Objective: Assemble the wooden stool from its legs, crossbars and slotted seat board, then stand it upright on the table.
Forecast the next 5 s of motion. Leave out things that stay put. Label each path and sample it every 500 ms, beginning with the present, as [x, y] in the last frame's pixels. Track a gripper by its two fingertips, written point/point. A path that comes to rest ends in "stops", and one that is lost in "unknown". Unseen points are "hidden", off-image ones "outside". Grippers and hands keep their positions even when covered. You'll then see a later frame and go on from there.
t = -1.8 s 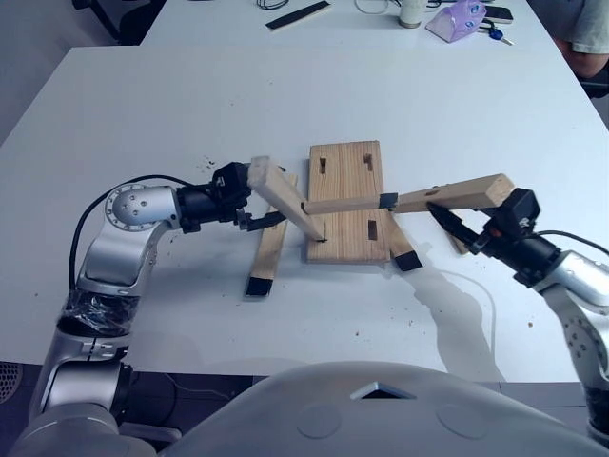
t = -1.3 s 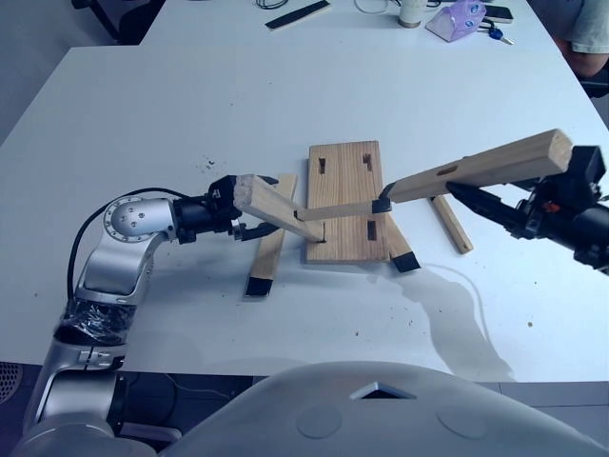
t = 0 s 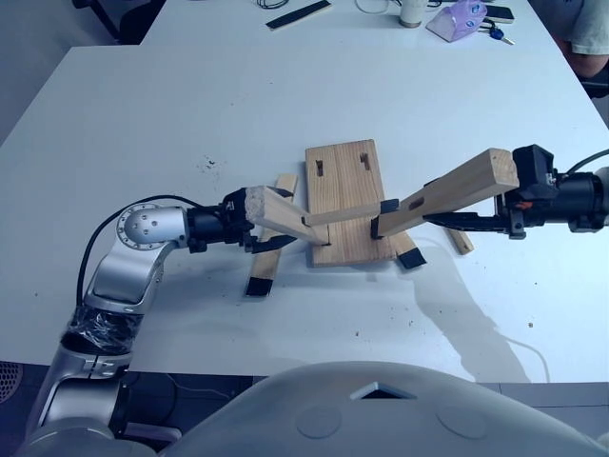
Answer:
slotted wooden seat board: [347, 202] [348, 201] [348, 199] [348, 198] [347, 196] [342, 196] [332, 199] [326, 200] [321, 199] [323, 197] [329, 198]
wooden stool leg: [286, 216] [289, 217] [292, 217] [291, 214] [290, 210] [281, 208] [264, 210] [257, 213] [250, 215] [253, 216] [261, 215]
wooden stool leg: [444, 196] [441, 190] [437, 184] [430, 184] [422, 186] [409, 190] [393, 194] [385, 194] [379, 196] [384, 200] [393, 201]
wooden stool leg: [381, 216] [381, 215] [381, 214] [379, 213] [378, 212] [373, 213] [365, 214] [360, 215] [356, 215] [360, 215] [366, 215]
short wooden crossbar: [351, 213] [353, 212] [355, 210] [355, 207] [353, 204] [344, 205] [330, 209] [322, 211] [316, 213] [320, 214] [327, 215]
left gripper: [294, 194]/[298, 237] [299, 201]/[304, 244] [304, 208]/[310, 250] [306, 208]/[313, 250] [307, 207]/[316, 248] [293, 193]/[296, 237] [290, 174]/[281, 220] [339, 172]/[328, 213] [316, 120]/[314, 164] [244, 109]/[254, 158] [262, 211]/[266, 253]
right gripper: [424, 186]/[422, 217] [420, 181]/[419, 212] [415, 176]/[417, 208] [409, 177]/[411, 208] [402, 179]/[405, 209] [390, 184]/[392, 212] [376, 188]/[377, 217] [369, 188]/[369, 217] [364, 189]/[363, 219] [368, 193]/[367, 223] [374, 194]/[375, 223]

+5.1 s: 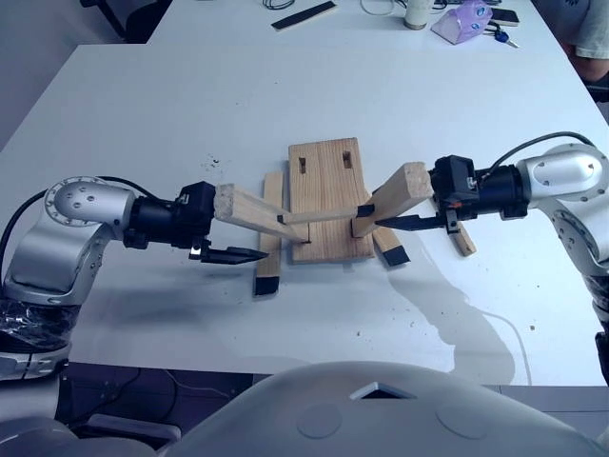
slotted wooden seat board: [328, 199] [332, 188] [329, 180] [335, 185] [352, 194] [350, 193] [350, 193] [342, 190] [333, 186] [326, 183] [319, 183]
wooden stool leg: [261, 215] [270, 191] [268, 175] [265, 176] [280, 177] [279, 174] [279, 174] [268, 166] [256, 158] [251, 156] [248, 158]
wooden stool leg: [392, 200] [394, 182] [386, 176] [381, 180] [396, 176] [395, 175] [395, 175] [378, 172] [360, 168] [356, 164] [356, 164]
wooden stool leg: [366, 215] [373, 203] [375, 195] [373, 197] [371, 200] [370, 200] [370, 200] [379, 211] [390, 224] [399, 234] [407, 239]
short wooden crossbar: [326, 215] [332, 196] [328, 185] [323, 189] [338, 188] [337, 187] [337, 187] [323, 181] [309, 175] [304, 172] [303, 174]
short wooden crossbar: [453, 222] [452, 221] [452, 221] [452, 221] [452, 221] [450, 220] [450, 220] [455, 225] [463, 235] [475, 267] [486, 289]
left gripper: [265, 213]/[270, 254] [277, 195]/[280, 231] [277, 181]/[281, 217] [276, 183]/[280, 231] [286, 185]/[287, 244] [287, 221]/[286, 281] [321, 226]/[324, 286] [320, 219]/[327, 275] [310, 214]/[320, 264] stops
right gripper: [373, 193]/[374, 223] [375, 177]/[376, 205] [369, 171]/[367, 198] [356, 173]/[351, 203] [373, 165]/[364, 200] [439, 151]/[422, 178] [423, 151]/[410, 179] [408, 162]/[400, 190] [399, 173]/[393, 200] [375, 180]/[369, 208] [398, 166]/[386, 195]

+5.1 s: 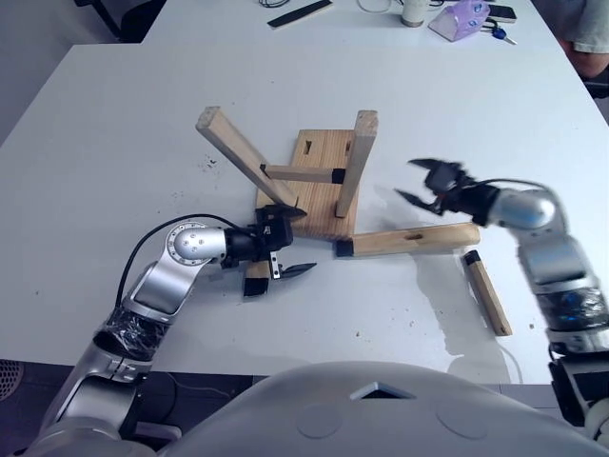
slotted wooden seat board: [318, 183] [317, 184] [317, 184] [328, 185] [333, 181] [332, 180] [332, 180] [332, 178] [335, 176] [338, 173] [346, 170]
wooden stool leg: [247, 159] [246, 161] [246, 161] [257, 166] [266, 159] [267, 155] [268, 150] [270, 145] [273, 139] [276, 133] [284, 124]
wooden stool leg: [357, 164] [356, 165] [356, 165] [370, 166] [376, 162] [373, 165] [371, 168] [368, 170] [369, 167] [370, 165] [371, 163]
wooden stool leg: [261, 233] [260, 233] [260, 233] [260, 233] [262, 233] [259, 232] [256, 231] [252, 230] [246, 226] [239, 223] [234, 220]
wooden stool leg: [408, 240] [407, 239] [407, 239] [416, 240] [422, 247] [441, 243] [459, 239] [474, 236] [476, 237] stops
short wooden crossbar: [304, 174] [303, 175] [303, 175] [314, 179] [321, 173] [321, 171] [320, 170] [320, 168] [322, 164] [323, 159] [327, 154]
short wooden crossbar: [487, 292] [486, 292] [503, 290] [510, 289] [515, 290] [521, 291] [526, 292] [531, 292] hidden hidden hidden
left gripper: [307, 213]/[317, 264] [304, 219]/[314, 269] [302, 218]/[312, 268] [310, 221]/[318, 273] [312, 215]/[316, 266] [299, 210]/[304, 260] [286, 205]/[292, 254] [275, 198]/[283, 245] [269, 183]/[282, 228] [264, 167]/[282, 211] [263, 158]/[284, 200]
right gripper: [407, 161]/[394, 189] [430, 269]/[425, 304] [463, 243]/[451, 270] [429, 218]/[415, 244] [373, 204]/[358, 226] [394, 207]/[380, 231] [415, 210]/[402, 236] [430, 205]/[418, 233] [422, 170]/[410, 200] [413, 136]/[401, 167] [408, 113]/[397, 146]

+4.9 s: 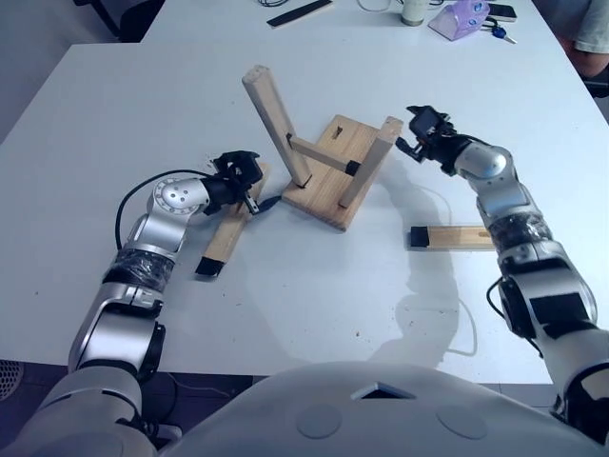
slotted wooden seat board: [341, 170] [365, 170] [354, 188] [352, 193] [339, 191] [328, 208] [327, 213] stops
wooden stool leg: [278, 128] [310, 108] [320, 94] [322, 95] [337, 87] [369, 111] [376, 117] stops
wooden stool leg: [371, 163] [372, 161] [296, 160] [285, 157] [269, 127] [278, 116] [280, 117] [281, 119] stops
short wooden crossbar: [324, 156] [339, 143] [313, 134] [310, 134] [309, 117] [325, 126] [327, 129] stops
short wooden crossbar: hidden [534, 294] [530, 292] [530, 292] [530, 292] [532, 293] [530, 292] [529, 292] [530, 287] [535, 275] [567, 153]
left gripper: [260, 155]/[282, 197] [277, 167]/[293, 211] [281, 172]/[300, 215] [274, 178]/[292, 223] [274, 164]/[291, 208] [273, 162]/[290, 207] [254, 176]/[278, 218] [240, 189]/[269, 227] [231, 193]/[264, 228] [225, 185]/[262, 218] [226, 136]/[272, 170]
right gripper: [406, 108]/[395, 141] [413, 137]/[404, 167] [375, 183]/[371, 212] [438, 102]/[418, 127] [404, 155]/[396, 180] [376, 197]/[368, 225] [481, 173]/[449, 194] [530, 234]/[486, 241] [547, 286]/[503, 282] [548, 285]/[516, 277] [576, 173]/[550, 168]

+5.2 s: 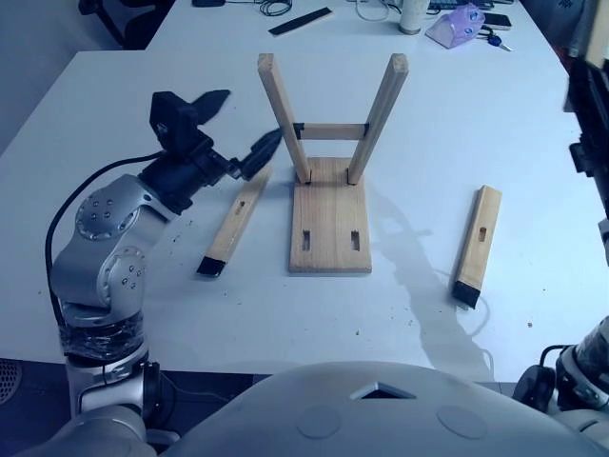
wooden stool leg: [236, 220] [232, 220] [232, 220] [232, 220] [232, 220] [232, 220] [239, 221] [250, 223] [251, 222] [252, 224] [252, 228]
short wooden crossbar: [596, 38] [406, 95] [343, 166] [324, 171] [306, 176] [241, 178] [197, 209] [221, 227] [230, 202] [235, 194] [239, 198]
left gripper: [230, 91]/[283, 129] [352, 108]/[366, 156] [380, 147]/[393, 200] [354, 154]/[364, 194] [328, 162]/[335, 187] [260, 168]/[265, 185] [214, 201]/[218, 218] [238, 220]/[239, 237] [246, 193]/[248, 210] [252, 185]/[254, 201] [255, 190]/[258, 205]
right gripper: [603, 63]/[577, 61] [434, 117]/[420, 141] [376, 186]/[370, 211] [380, 180]/[375, 206] [385, 174]/[379, 200] [406, 162]/[395, 185] [402, 178]/[388, 199] [396, 185]/[382, 206] [391, 191]/[377, 212] [387, 194]/[374, 215] [386, 196]/[373, 217]

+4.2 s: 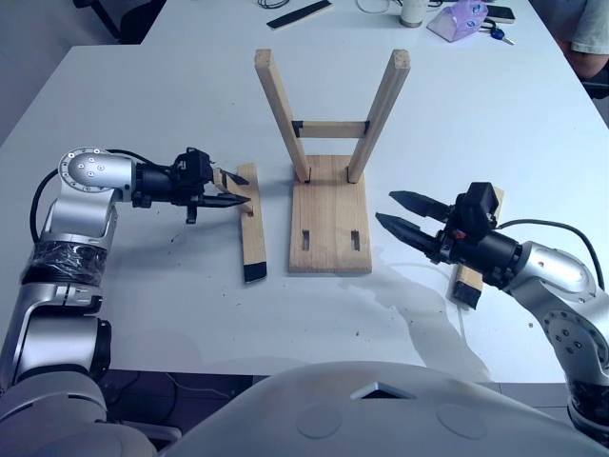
wooden stool leg: [251, 222] [252, 226] [253, 230] [254, 234] [253, 235] [252, 235] [250, 236] [248, 238] [246, 229] [241, 227] [244, 223]
short wooden crossbar: [233, 191] [237, 195] [241, 200] [245, 203] [238, 206] [234, 207] [233, 207] [231, 208] [232, 201] [232, 197] [255, 209]
left gripper: [249, 183]/[251, 199] [253, 187]/[255, 203] [257, 192]/[259, 206] [260, 200]/[265, 216] [253, 190]/[264, 213] [255, 127]/[270, 158] [273, 122]/[289, 158] [296, 169]/[311, 208] [277, 270]/[280, 303] [227, 229]/[238, 258] [213, 222]/[233, 245]
right gripper: [388, 193]/[375, 214] [387, 195]/[374, 216] [385, 197]/[372, 218] [385, 197]/[371, 219] [386, 197]/[372, 219] [386, 195]/[372, 216] [389, 190]/[375, 212] [395, 187]/[381, 208] [394, 191]/[379, 211] [398, 199]/[381, 218] [397, 204]/[381, 223]

